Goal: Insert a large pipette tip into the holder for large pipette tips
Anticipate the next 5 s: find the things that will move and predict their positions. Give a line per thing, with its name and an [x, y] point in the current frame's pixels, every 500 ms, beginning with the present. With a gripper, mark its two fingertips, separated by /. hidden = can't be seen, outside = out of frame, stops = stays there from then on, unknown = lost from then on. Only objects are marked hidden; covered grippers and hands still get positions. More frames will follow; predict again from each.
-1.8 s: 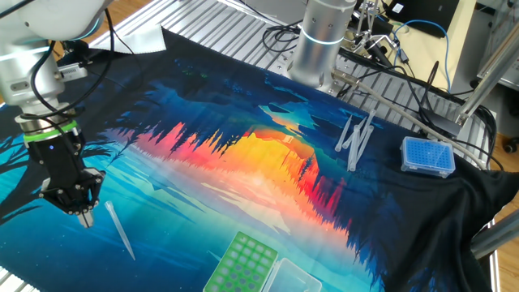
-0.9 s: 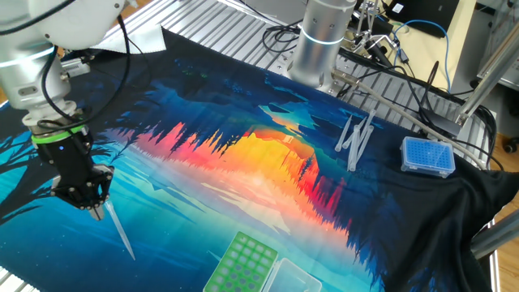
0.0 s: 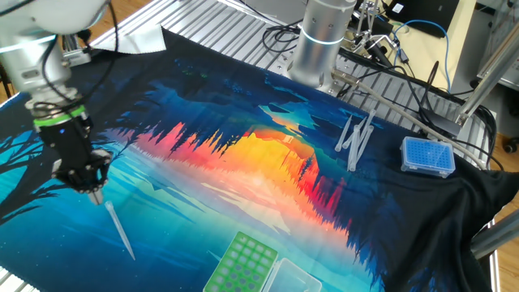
gripper: [101, 199]/[101, 199] [99, 197]/[99, 197] [100, 196]/[100, 196] [100, 195]/[101, 195] [97, 199]/[111, 195] [101, 199]/[118, 193] [100, 201]/[118, 195] [99, 203]/[116, 198] [104, 204]/[112, 201] stops

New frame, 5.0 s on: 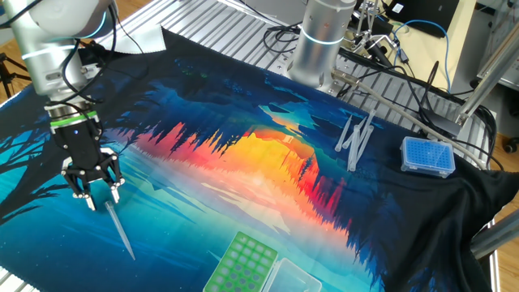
large clear pipette tip: [120, 230] [120, 230] [118, 230] [116, 232] [119, 228] [124, 224] [125, 214] [127, 201] [128, 198] stops
gripper: [98, 207]/[116, 202] [100, 207]/[118, 202] [102, 208]/[117, 203] [108, 206]/[113, 205] [110, 206]/[114, 204] [116, 199]/[121, 198] [119, 188]/[123, 186] [116, 173]/[121, 172] [114, 168]/[119, 167] stops

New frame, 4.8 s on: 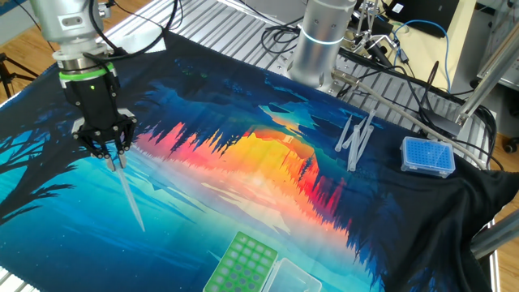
large clear pipette tip: [130, 196] [129, 196] [128, 197] [130, 196] [131, 194] [137, 183] [146, 171] [155, 162] [164, 153] [167, 152] [170, 154]
gripper: [114, 167]/[119, 165] [113, 167]/[118, 166] [115, 166]/[120, 165] [114, 168]/[118, 166] [113, 169]/[118, 167] [114, 156]/[119, 154] [131, 138]/[136, 136] [143, 121]/[148, 119] [149, 117]/[154, 116] stops

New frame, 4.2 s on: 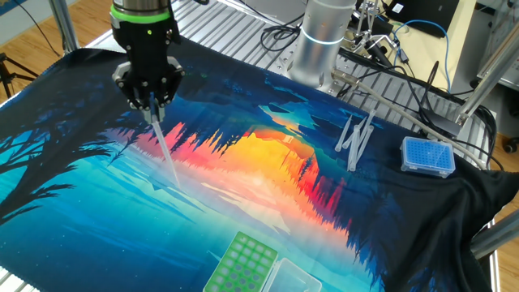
large clear pipette tip: [165, 151] [168, 153] [171, 155] [178, 158] [202, 165] [224, 166] [235, 170] [237, 173] stops
gripper: [148, 118]/[154, 117] [149, 118]/[154, 116] [150, 116]/[155, 115] [152, 121]/[157, 119] [175, 130]/[181, 129] [205, 131]/[211, 130] [226, 129]/[231, 129] [232, 135]/[237, 135] stops

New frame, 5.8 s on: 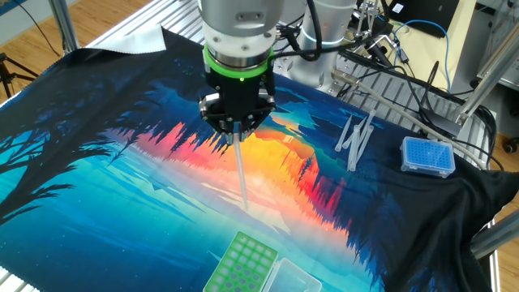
large clear pipette tip: [241, 172] [243, 171] [248, 173] [254, 180] [255, 187] [256, 193] [255, 199] [257, 202] [259, 206] [266, 203] [273, 204]
gripper: [232, 136]/[238, 135] [233, 135]/[238, 133] [234, 134]/[239, 133] [246, 144]/[251, 143] [254, 151]/[259, 150] [256, 162]/[262, 162] [251, 168]/[257, 169] [255, 168]/[260, 169] [257, 170]/[263, 170] [258, 169]/[264, 168] [261, 169]/[266, 167]

